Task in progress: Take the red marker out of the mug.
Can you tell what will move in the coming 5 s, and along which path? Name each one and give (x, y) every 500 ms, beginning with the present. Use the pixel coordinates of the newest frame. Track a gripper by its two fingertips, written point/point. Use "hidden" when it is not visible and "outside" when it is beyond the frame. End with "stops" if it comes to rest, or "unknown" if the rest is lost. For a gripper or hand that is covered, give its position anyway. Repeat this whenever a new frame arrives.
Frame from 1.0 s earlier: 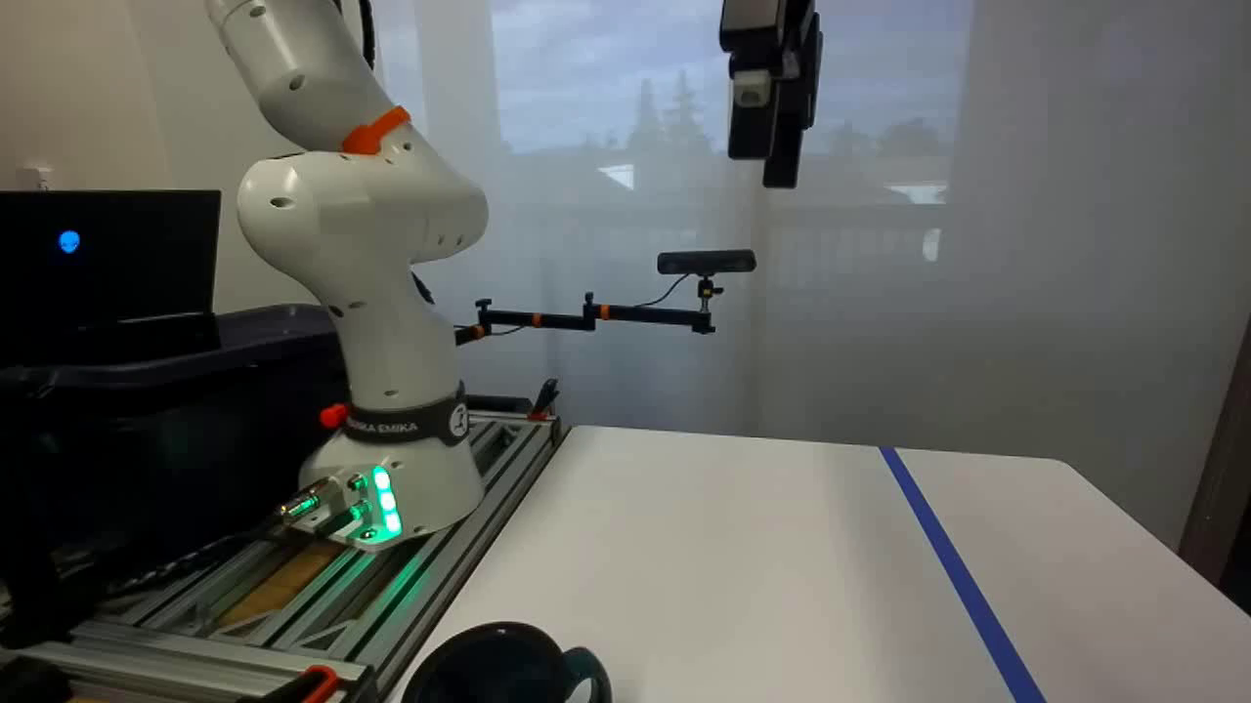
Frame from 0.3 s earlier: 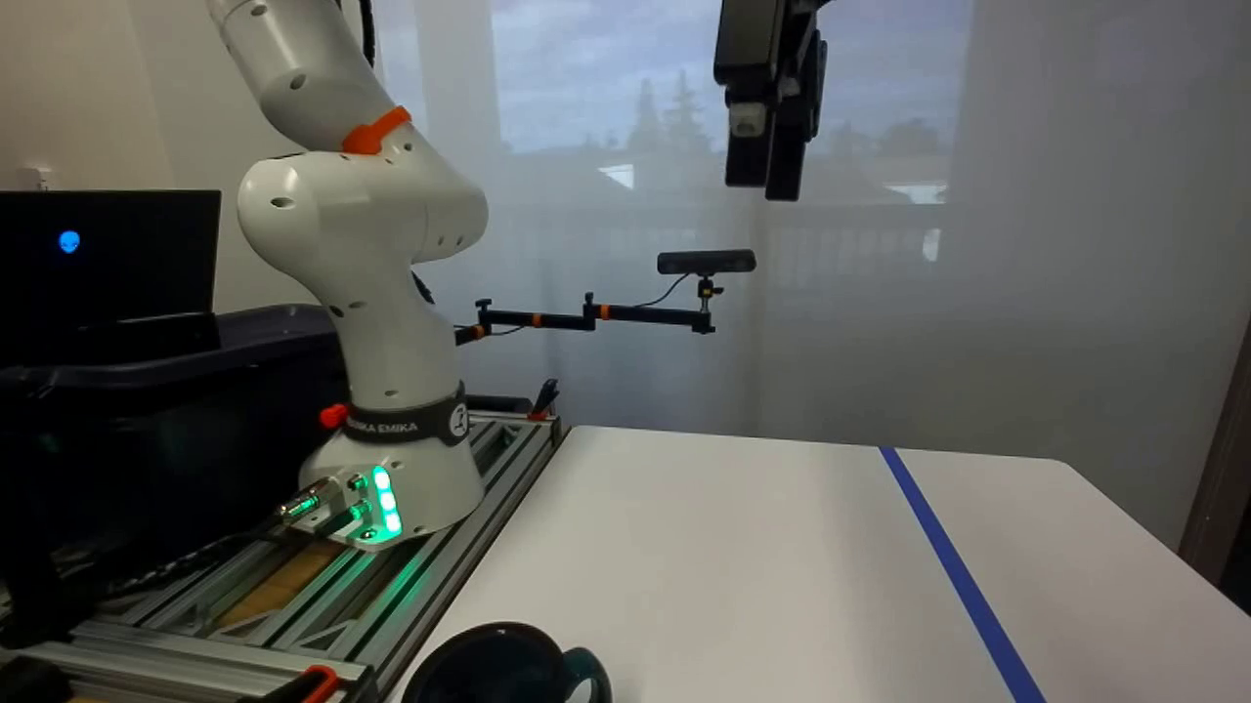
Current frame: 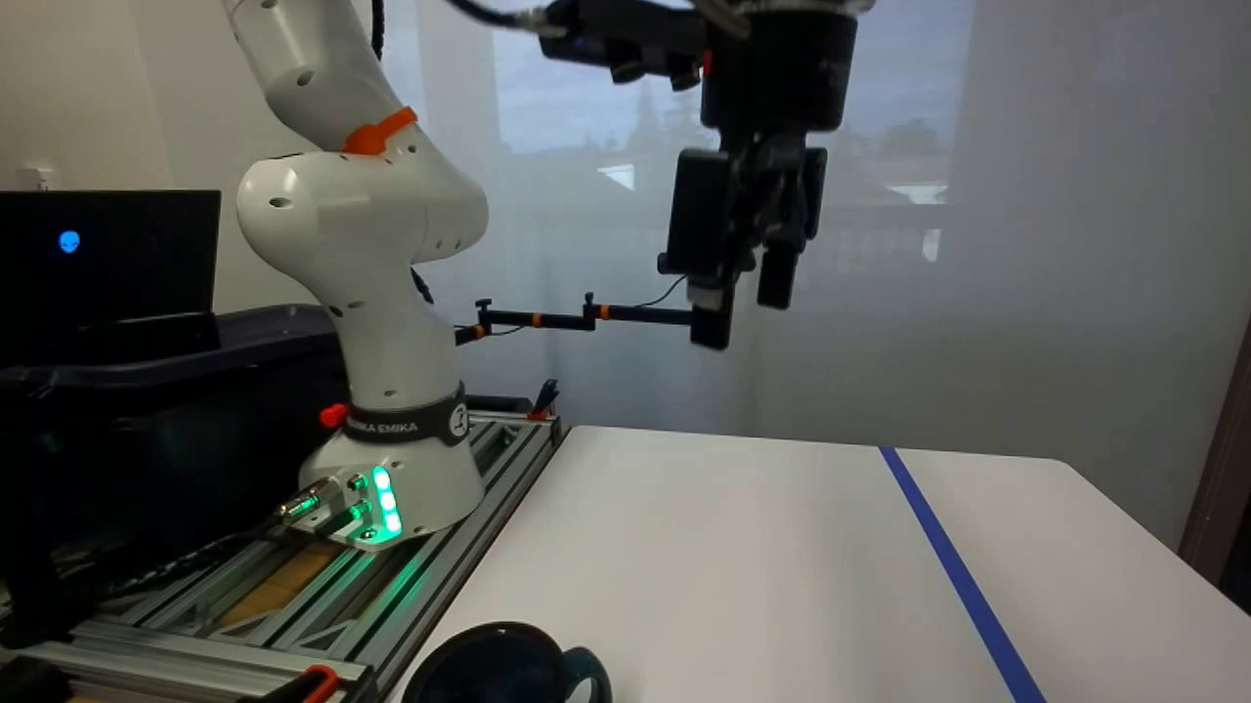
gripper: (709, 346)/(768, 310) (637, 515)/(720, 457) (564, 599)/(664, 537) (539, 621)/(645, 559) (475, 668)/(596, 598) outside/(567, 640) outside/(552, 671) outside/(538, 697) outside outside outside

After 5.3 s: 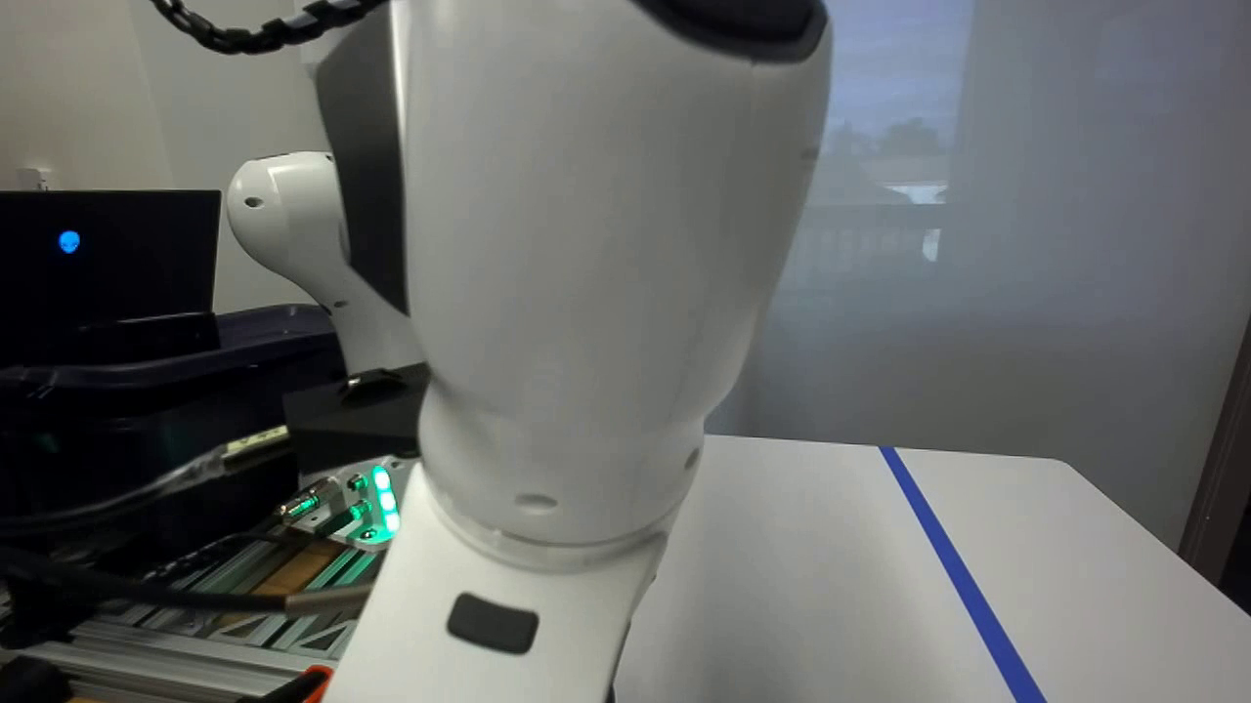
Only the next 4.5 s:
red Expo marker: hidden hidden (619, 525) (671, 514) (670, 582) (698, 645) (710, 665) (709, 652) stops
gripper: (500, 698)/(527, 681) (531, 609)/(557, 593) (615, 513)/(634, 498) (657, 521)/(669, 506) (658, 589)/(670, 574) (705, 671)/(715, 654) (747, 694)/(754, 675) (723, 673)/(737, 625) (645, 615)/(676, 537) (658, 523)/(667, 464)

